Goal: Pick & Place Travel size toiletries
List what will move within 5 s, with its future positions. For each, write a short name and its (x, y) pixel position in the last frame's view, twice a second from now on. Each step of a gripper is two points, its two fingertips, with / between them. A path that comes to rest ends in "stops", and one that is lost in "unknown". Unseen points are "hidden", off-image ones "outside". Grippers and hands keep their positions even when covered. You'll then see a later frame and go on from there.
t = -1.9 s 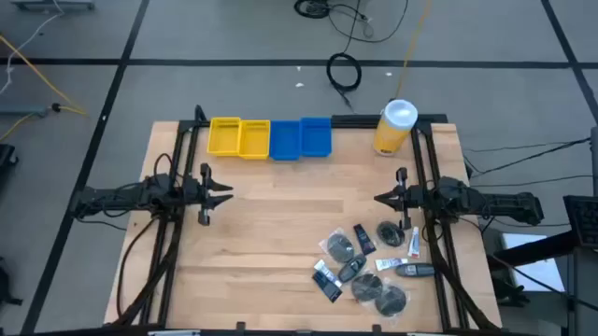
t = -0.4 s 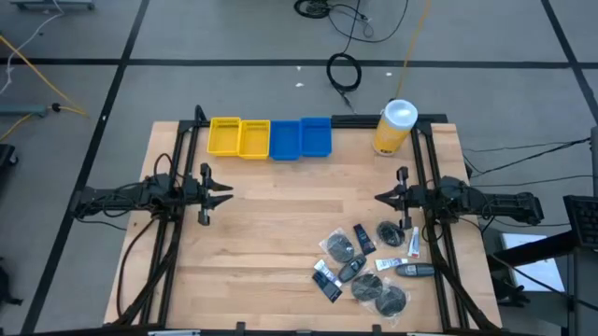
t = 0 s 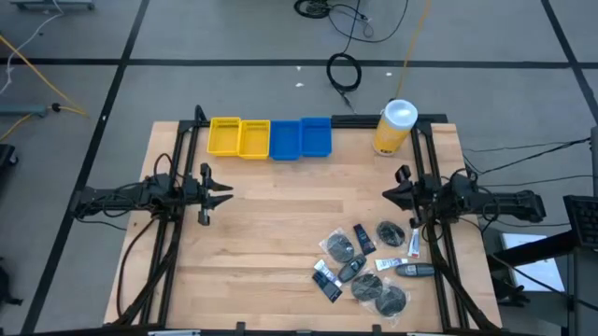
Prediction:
dark blue tube: (364, 239) (364, 239) (364, 239) (364, 239) (363, 239) (339, 227) (326, 208) (326, 204) (326, 204) (324, 204) (291, 199)
robot's left gripper: (234, 190)/(234, 196) (234, 188)/(234, 195) (234, 188)/(234, 194) (233, 184)/(233, 190) (234, 186)/(234, 192) (252, 191)/(252, 197) (312, 206)/(312, 214) (326, 197)/(330, 214) (327, 202)/(329, 208) (326, 205)/(327, 207) (296, 192)/(297, 193)
robot's right gripper: (379, 197)/(379, 197) (363, 212)/(365, 203) (357, 232)/(363, 219) (355, 233)/(361, 221) (356, 235)/(361, 226) (323, 222)/(326, 213) (316, 201)/(320, 191) (316, 200)/(320, 190) (316, 200)/(320, 190) (317, 206)/(322, 193) (332, 220)/(340, 201)

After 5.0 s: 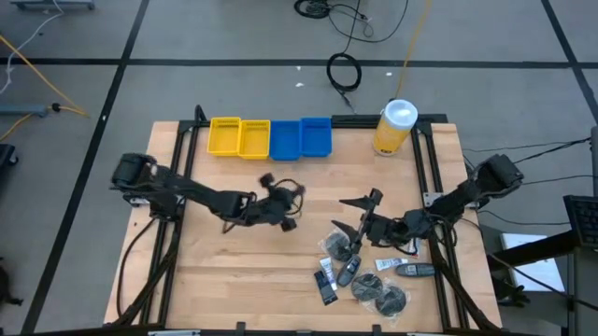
dark blue tube: (291, 199) hidden hidden hidden (222, 139) (221, 140) hidden hidden hidden hidden (221, 140)
robot's left gripper: (296, 192)/(297, 193) (234, 153)/(235, 153) (230, 134)/(231, 135) (229, 141)/(231, 142) (227, 144)/(229, 144) (225, 144)/(231, 145) (220, 136)/(226, 137) (272, 146)/(275, 151) (290, 215)/(290, 225) (308, 225)/(308, 233) (310, 225)/(310, 234)
robot's right gripper: (332, 220)/(340, 201) (333, 218)/(339, 200) (333, 218)/(339, 200) (333, 218)/(339, 200) (332, 218)/(338, 201) (332, 218)/(338, 201) (332, 219)/(338, 201) (328, 219)/(332, 202) (338, 240)/(338, 223) (341, 238)/(342, 222) (336, 235)/(337, 221)

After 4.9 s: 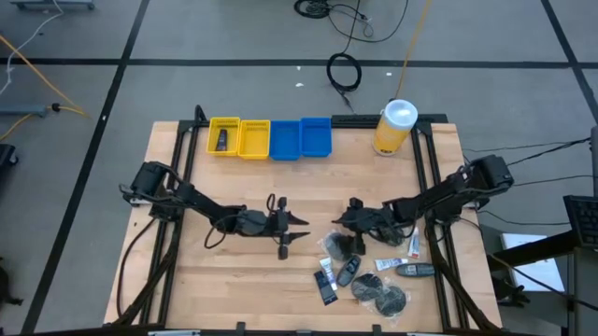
black disc in plastic wrap: (339, 247) (333, 241) (328, 235) (326, 231) (324, 228) (320, 215) (317, 174) (318, 139) stops
robot's left gripper: (310, 225)/(310, 233) (310, 222)/(311, 231) (310, 219)/(311, 227) (314, 214)/(317, 230) (325, 222)/(326, 230) (323, 228)/(323, 229) (319, 165)/(319, 166) (314, 129)/(314, 132) (317, 133)/(317, 135) (315, 137)/(315, 138) (310, 134)/(308, 141)
robot's right gripper: (336, 237)/(337, 222) (338, 230)/(338, 227) (325, 221)/(325, 221) (327, 216)/(327, 216) (327, 217)/(327, 217) (333, 224)/(335, 215) (345, 227)/(347, 214) stops

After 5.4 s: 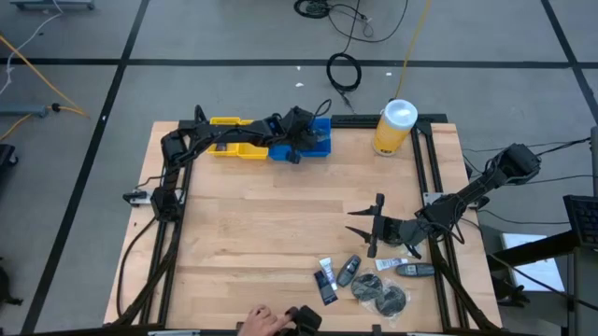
robot's left gripper: (312, 134)/(310, 139) (315, 131)/(315, 131) (307, 137)/(307, 137) (315, 136)/(314, 137) (309, 119)/(304, 130) (305, 126)/(305, 130) (315, 158)/(315, 158) (302, 239)/(302, 240) (303, 234)/(303, 235) stops
robot's right gripper: (346, 226)/(348, 214) (346, 226)/(348, 214) (346, 226)/(348, 214) (346, 226)/(348, 214) (346, 225)/(348, 214) (346, 224)/(348, 213) (349, 227)/(350, 216) (369, 263)/(366, 252) (391, 260)/(388, 243) (381, 259)/(379, 244) (385, 270)/(381, 256)

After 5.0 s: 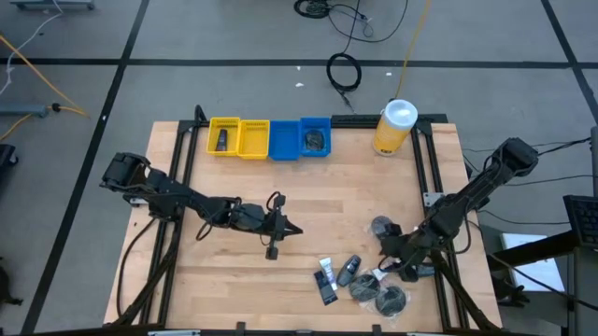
small white tube: (387, 268) (387, 267) (381, 258) (371, 237) (363, 217) (361, 214) (361, 213) (361, 213) hidden hidden hidden
robot's left gripper: (303, 232)/(303, 232) (303, 232)/(303, 232) (303, 232)/(303, 232) (313, 230)/(313, 231) (339, 208)/(340, 225) (347, 203)/(348, 217) (349, 204)/(350, 218) (350, 210)/(350, 213) (344, 207)/(344, 207) (283, 157)/(283, 157) (260, 133)/(260, 133)
robot's right gripper: (385, 270)/(381, 256) (389, 268)/(386, 256) (384, 267)/(384, 266) (360, 233)/(360, 232) (355, 215)/(356, 213) (355, 213)/(355, 212) (355, 213)/(355, 212) (355, 213)/(355, 211) (353, 216)/(356, 206) stops

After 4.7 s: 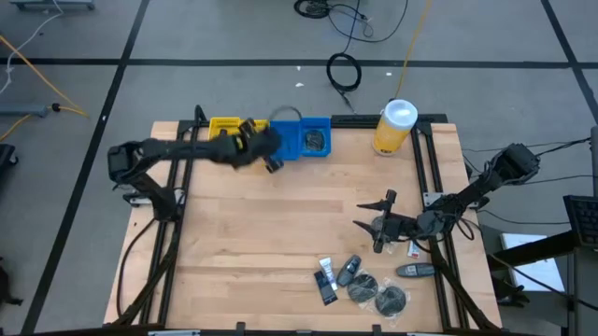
robot's left gripper: (271, 139)/(271, 139) (258, 132)/(258, 132) (254, 136)/(255, 136) (251, 125)/(257, 128) (293, 160)/(297, 167) (310, 212)/(312, 221) (311, 204)/(314, 213) stops
robot's right gripper: (353, 220)/(357, 206) (353, 220)/(357, 206) (353, 220)/(357, 206) (353, 220)/(357, 206) (352, 238)/(351, 223) (361, 267)/(351, 247) (353, 268)/(344, 251) (348, 267)/(341, 254) (347, 248)/(344, 237) (356, 273)/(343, 253) (349, 276)/(334, 259)

